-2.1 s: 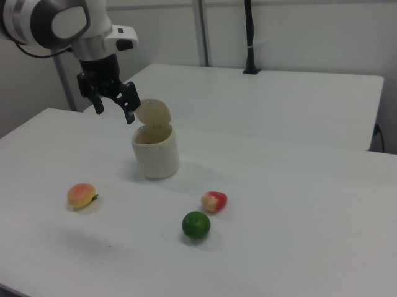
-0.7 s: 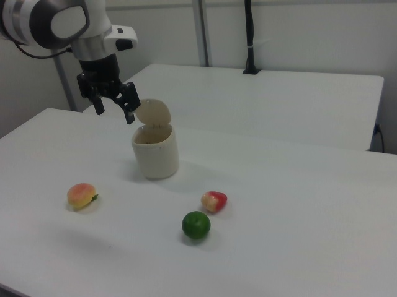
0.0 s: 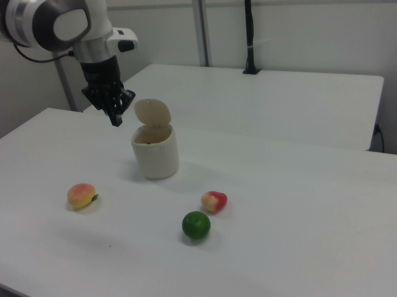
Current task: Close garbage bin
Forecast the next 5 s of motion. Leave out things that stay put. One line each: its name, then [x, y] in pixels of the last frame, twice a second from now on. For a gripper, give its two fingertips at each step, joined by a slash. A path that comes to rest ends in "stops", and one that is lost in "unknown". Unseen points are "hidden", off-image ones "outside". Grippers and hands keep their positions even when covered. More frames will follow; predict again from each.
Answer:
cream garbage bin lid: [153, 113] [153, 113] [153, 113] [153, 113] [153, 113] [153, 113] [153, 113] [152, 114] [152, 117] [151, 120] [152, 124]
gripper: [120, 124]/[117, 124] [130, 114]/[130, 114] [140, 96]/[140, 96] [151, 80]/[151, 80] [151, 84]/[150, 84] [154, 87]/[154, 87] [156, 96]/[156, 96] [155, 98]/[155, 98] [155, 105]/[155, 105] [148, 113]/[148, 113] [147, 123]/[147, 123]

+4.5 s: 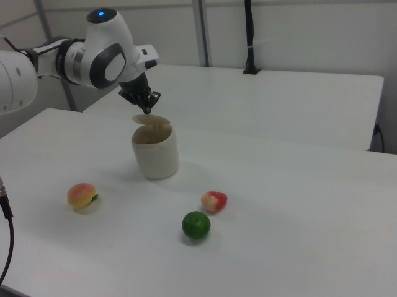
cream garbage bin lid: [151, 120] [152, 124] [152, 128] [152, 131] stops
gripper: [149, 112]/[149, 112] [146, 122]/[146, 122] [151, 129]/[151, 129] [149, 137]/[149, 137] [147, 141]/[147, 141] [148, 141]/[147, 141] [147, 141]/[147, 141] [147, 141]/[147, 141] [148, 142]/[147, 142] [148, 141]/[148, 140] [147, 133]/[147, 133]

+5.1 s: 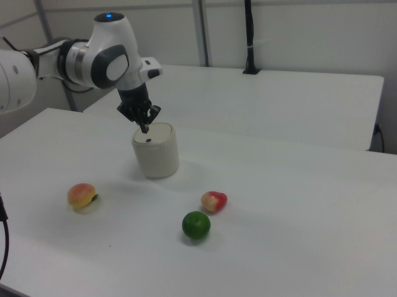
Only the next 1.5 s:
gripper: [147, 131]/[146, 131] [141, 119]/[127, 116] [126, 111]/[98, 103] [113, 116]/[85, 107]

